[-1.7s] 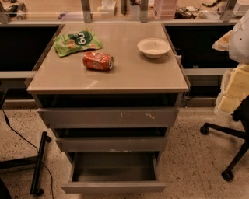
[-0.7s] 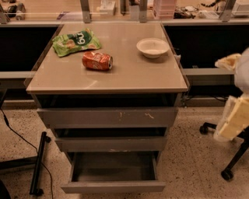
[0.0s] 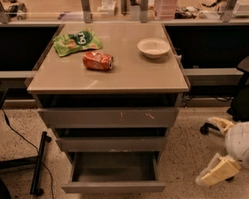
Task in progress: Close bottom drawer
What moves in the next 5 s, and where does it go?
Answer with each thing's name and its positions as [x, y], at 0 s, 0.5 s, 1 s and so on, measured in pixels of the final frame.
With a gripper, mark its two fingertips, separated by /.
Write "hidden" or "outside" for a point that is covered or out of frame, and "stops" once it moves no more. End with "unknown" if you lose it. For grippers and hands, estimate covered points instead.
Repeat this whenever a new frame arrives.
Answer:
white gripper with yellow fingers: [198, 182]/[209, 119] [190, 182]/[205, 132] [185, 183]/[202, 138] [180, 185]/[197, 144] [174, 187]/[189, 152] [169, 187]/[184, 158] [168, 188]/[182, 160] [168, 189]/[181, 163] [167, 189]/[180, 168] [167, 189]/[179, 171] [165, 191]/[176, 175]

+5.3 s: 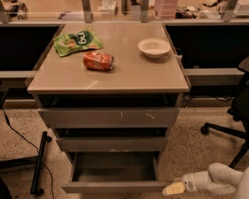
gray cabinet drawer: [114, 173] [114, 173] [114, 173] [114, 173] [114, 173] [114, 173] [114, 173] [114, 169] [114, 166] [114, 166] [114, 163]
white gripper with yellow fingers: [164, 192]/[174, 180] [161, 195]/[171, 184] [160, 195]/[170, 184] [159, 195]/[168, 186] [157, 197]/[164, 191] [154, 197]/[160, 195] [150, 197]/[155, 197] [148, 193]/[153, 191] [146, 186]/[150, 183] [143, 184]/[148, 181] [138, 180]/[142, 176]

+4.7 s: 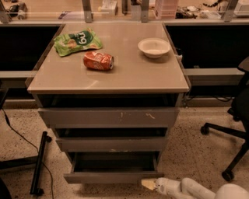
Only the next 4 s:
gray cabinet drawer: [114, 166] [114, 161] [114, 159] [114, 158] [114, 156] stops
white gripper with yellow fingers: [142, 182]/[146, 179] [136, 178]/[140, 175] [133, 175]/[137, 171] [131, 171]/[134, 168] [129, 168]/[133, 165] [128, 165]/[132, 162] [136, 169]/[140, 166] [147, 174]/[150, 171] [155, 179]/[158, 175]

